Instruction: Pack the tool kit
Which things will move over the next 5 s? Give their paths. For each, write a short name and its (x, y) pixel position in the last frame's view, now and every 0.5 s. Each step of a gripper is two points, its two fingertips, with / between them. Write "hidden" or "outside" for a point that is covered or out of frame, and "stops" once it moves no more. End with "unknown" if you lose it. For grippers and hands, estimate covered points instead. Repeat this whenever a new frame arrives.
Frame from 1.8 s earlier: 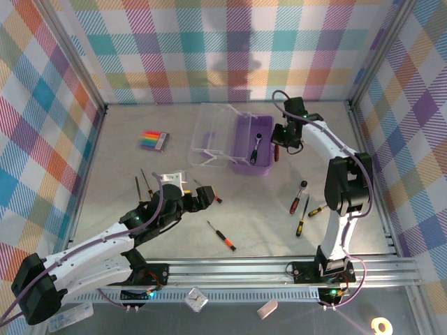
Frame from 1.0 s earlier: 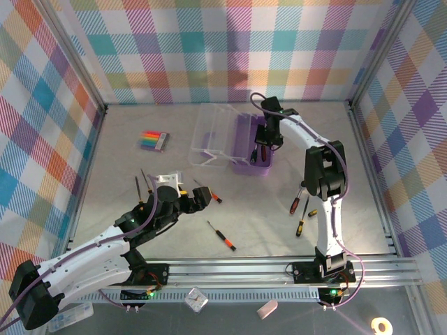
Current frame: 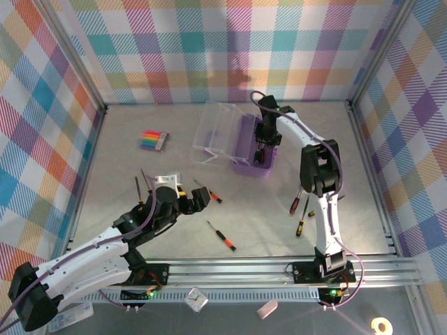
ratchet with red and black handle: (298, 198) (298, 198) (298, 198) (298, 198) (297, 196) (296, 194) (290, 181) (272, 151) (259, 142) (254, 146) (249, 149)
robot's left gripper: (186, 193)/(207, 191) (182, 195)/(204, 192) (174, 201)/(194, 195) (172, 203)/(192, 194) (181, 202)/(201, 194) (182, 201)/(202, 193) (181, 201)/(201, 193) (180, 200)/(200, 192) (177, 201)/(197, 193) stops
robot's right gripper: (262, 141)/(267, 142) (277, 145)/(283, 146) (297, 182)/(305, 185) (296, 190)/(303, 193) (296, 194)/(301, 196) (296, 191)/(298, 192) (292, 176)/(293, 176) (270, 147)/(271, 148) (256, 140)/(257, 140) (251, 144)/(254, 145) (253, 137)/(258, 139)

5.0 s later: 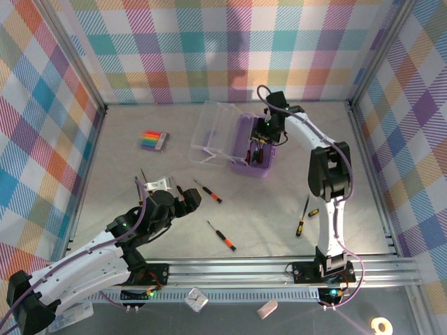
file with yellow and black handle: (325, 207) (325, 207) (325, 207) (325, 205) (325, 201) (324, 198) (282, 158) (247, 127) (240, 129) (233, 131) (229, 132)
robot's left gripper: (176, 201)/(197, 193) (172, 204)/(193, 196) (202, 208)/(222, 205) (210, 205)/(230, 204) (206, 202)/(226, 201) (185, 203)/(207, 199) (157, 203)/(179, 192) (157, 206)/(178, 196) (158, 206)/(179, 196) (160, 206)/(182, 197) (162, 206)/(184, 197)
robot's right gripper: (253, 137)/(258, 139) (254, 144)/(262, 146) (299, 202)/(315, 209) (314, 208)/(324, 216) (316, 210)/(320, 213) (316, 201)/(318, 203) (283, 166)/(285, 167) (242, 135)/(243, 135) (231, 135)/(233, 136) (226, 135)/(231, 138) (235, 133)/(240, 135)

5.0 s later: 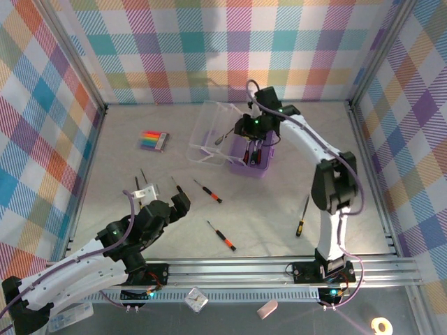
file with yellow and black handle: (303, 216) (303, 216) (303, 216) (303, 216) (302, 215) (302, 215) (300, 212) (295, 203) (274, 175) (253, 147) (238, 130)
robot's left gripper: (162, 206)/(184, 197) (168, 207)/(191, 200) (180, 209)/(203, 203) (182, 209)/(205, 202) (185, 208)/(207, 202) (185, 207)/(208, 201) (185, 207)/(208, 201) (183, 206)/(206, 200) (169, 204)/(192, 196) (164, 206)/(188, 197) (162, 207)/(186, 198)
robot's right gripper: (235, 133)/(240, 135) (279, 179)/(288, 181) (295, 206)/(305, 210) (295, 215)/(307, 221) (295, 218)/(304, 223) (296, 220)/(301, 223) (295, 218)/(299, 220) (294, 210)/(297, 212) (274, 175)/(277, 176) (240, 135)/(242, 137) (233, 134)/(237, 136)

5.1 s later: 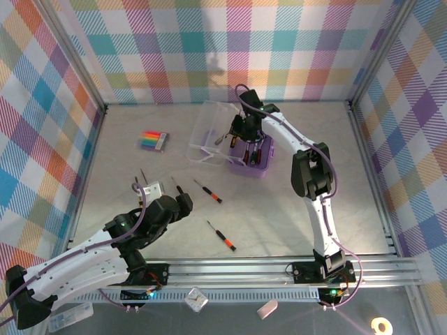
file with yellow and black handle: (148, 186) (148, 186) hidden hidden (148, 185) (151, 184) (154, 183) hidden hidden (238, 136) (238, 136)
robot's left gripper: (162, 207)/(186, 198) (162, 206)/(186, 197) (150, 198)/(171, 186) (144, 201)/(160, 190) (146, 195)/(157, 189) (152, 193)/(155, 191) (159, 185)/(161, 184) (217, 139)/(219, 140) (237, 137)/(240, 138) (233, 141)/(239, 143) (231, 136)/(242, 138)
robot's right gripper: (232, 134)/(236, 136) (229, 135)/(235, 137) (246, 141)/(252, 144) (265, 178)/(279, 179) (270, 180)/(280, 182) (271, 180)/(281, 182) (273, 179)/(282, 181) (278, 179)/(287, 181) stops

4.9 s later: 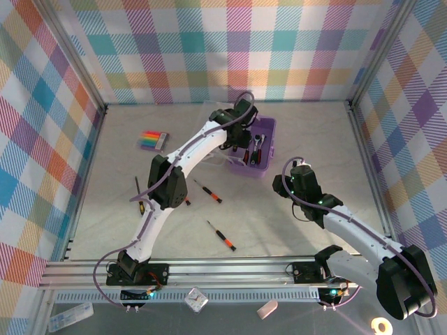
file with yellow and black handle: (140, 196) (140, 196) (140, 196) (141, 195) (150, 184) hidden hidden hidden hidden (242, 140) (242, 140)
robot's left gripper: (232, 139)/(243, 142) (160, 151)/(176, 147) (136, 210)/(147, 201) (141, 209)/(144, 206) (155, 196)/(157, 195) (184, 158)/(187, 157) (233, 140)/(236, 141) (240, 143)/(242, 144) (238, 147)/(242, 148) (236, 142)/(244, 144) (171, 175)/(184, 172)

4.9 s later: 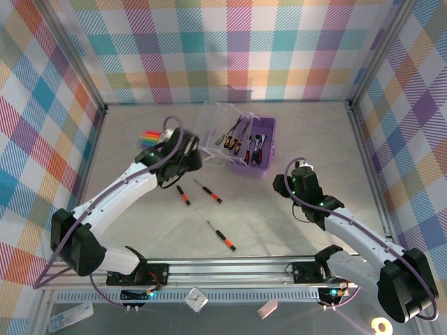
orange and black screwdriver: (181, 191) (181, 189) (180, 187) (179, 187) (175, 168) (204, 139) (217, 134) (224, 135) stops
robot's left gripper: (182, 161)/(196, 158) (169, 196)/(179, 192) (178, 188)/(186, 185) (179, 188)/(181, 187) (172, 174)/(174, 173) (202, 133)/(203, 133) (219, 129)/(221, 129) (218, 134)/(225, 135) (207, 130)/(221, 131) (180, 186)/(195, 181) (197, 209)/(211, 203)

